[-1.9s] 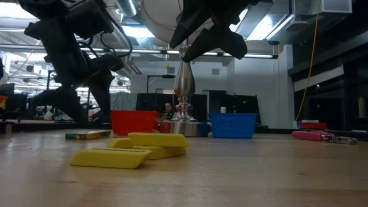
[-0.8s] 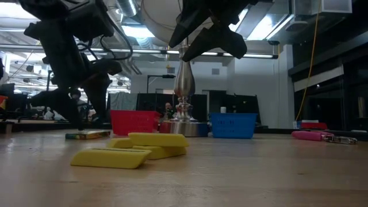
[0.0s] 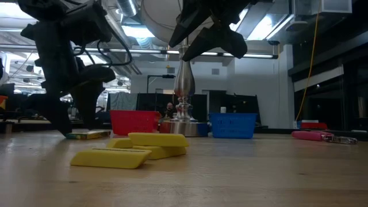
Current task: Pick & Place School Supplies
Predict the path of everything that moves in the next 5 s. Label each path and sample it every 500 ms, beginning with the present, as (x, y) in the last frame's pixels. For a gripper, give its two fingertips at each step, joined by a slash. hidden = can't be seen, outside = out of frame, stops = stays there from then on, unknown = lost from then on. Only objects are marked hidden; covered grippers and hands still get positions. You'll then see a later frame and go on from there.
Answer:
yellow crayon box: (88, 135) (88, 135) (88, 135) (86, 134) (82, 133) (78, 132) (71, 128) (68, 127) (66, 128) (64, 128) (66, 123)
robot's left gripper: (68, 138)/(89, 131) (75, 129)/(95, 120) (76, 131)/(97, 122) (64, 137)/(86, 130) (75, 132)/(98, 124) (80, 128)/(102, 120) (71, 133)/(93, 127) (60, 135)/(85, 129) (61, 135)/(87, 128) (57, 136)/(85, 128) (60, 135)/(75, 131)

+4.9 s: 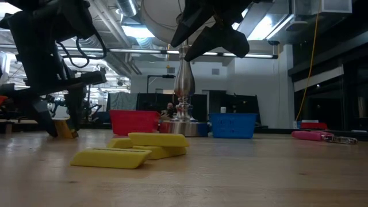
yellow crayon box: (63, 128) (78, 102) (91, 82) hidden hidden hidden hidden hidden hidden hidden hidden
robot's left gripper: (57, 136)/(77, 131) (68, 131)/(71, 131) (69, 73)/(71, 71) outside outside outside outside outside outside (53, 24)/(47, 9) (90, 41)/(88, 36)
robot's right gripper: (174, 46)/(186, 59) (174, 46)/(186, 59) (173, 45)/(186, 59) (173, 46)/(186, 59) (172, 45)/(186, 59) (172, 44)/(186, 58) (172, 43)/(186, 58) (173, 44)/(186, 58) (173, 45)/(186, 58) outside/(207, 16) (231, 12)/(235, 21)

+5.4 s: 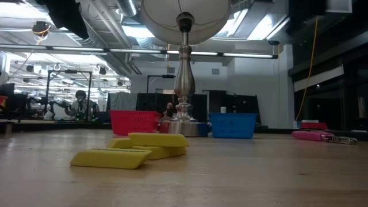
pink-handled hole punch: (323, 137) (323, 137) (323, 137) (323, 137) (312, 131) hidden hidden hidden hidden hidden hidden
robot's left gripper: (87, 38)/(86, 33) (89, 36)/(89, 30) (90, 31)/(90, 24) (91, 27)/(91, 19) (91, 27)/(92, 18) outside outside outside outside outside outside
robot's right gripper: (287, 33)/(290, 37) (325, 100)/(331, 98) (300, 117)/(308, 114) (304, 136)/(312, 135) (295, 129)/(296, 130) outside outside outside outside outside outside

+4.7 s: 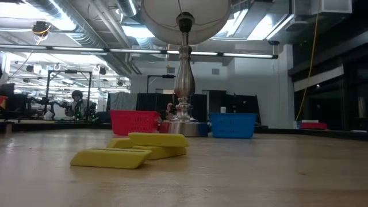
pink-handled hole punch: hidden hidden hidden hidden (101, 59) (125, 71) (136, 95) (138, 101) (141, 106) (140, 115) hidden
robot's left gripper: outside outside outside (124, 5)/(125, 3) (110, 44)/(111, 43) (130, 57)/(130, 55) (142, 81)/(143, 80) (145, 94)/(146, 92) (144, 96)/(148, 90) (143, 91)/(147, 84) (136, 41)/(137, 29)

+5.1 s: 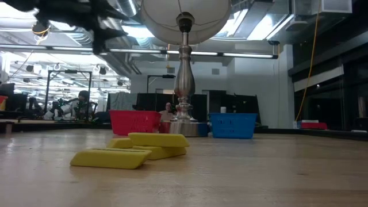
pink-handled hole punch: hidden hidden hidden (358, 100) hidden hidden hidden hidden hidden hidden (101, 16)
robot's left gripper: (130, 33)/(130, 20) (117, 0)/outside outside (113, 4)/outside outside outside outside outside outside outside (107, 34)/(108, 31)

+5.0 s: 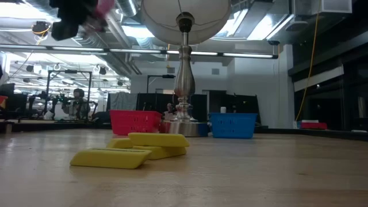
pink-handled hole punch: (99, 13) (128, 60) hidden hidden hidden hidden hidden hidden hidden hidden hidden
robot's left gripper: (106, 30)/(107, 27) (121, 68)/(122, 67) (130, 95)/(131, 93) (125, 104)/(133, 99) (139, 28)/(135, 8) (79, 15)/outside (69, 24)/outside (59, 22)/outside stops
robot's right gripper: outside outside outside outside outside (232, 22)/(228, 43) (186, 80)/(182, 88) (171, 101)/(169, 105) (163, 133)/(162, 133) (162, 146)/(163, 144) (161, 145)/(162, 144)

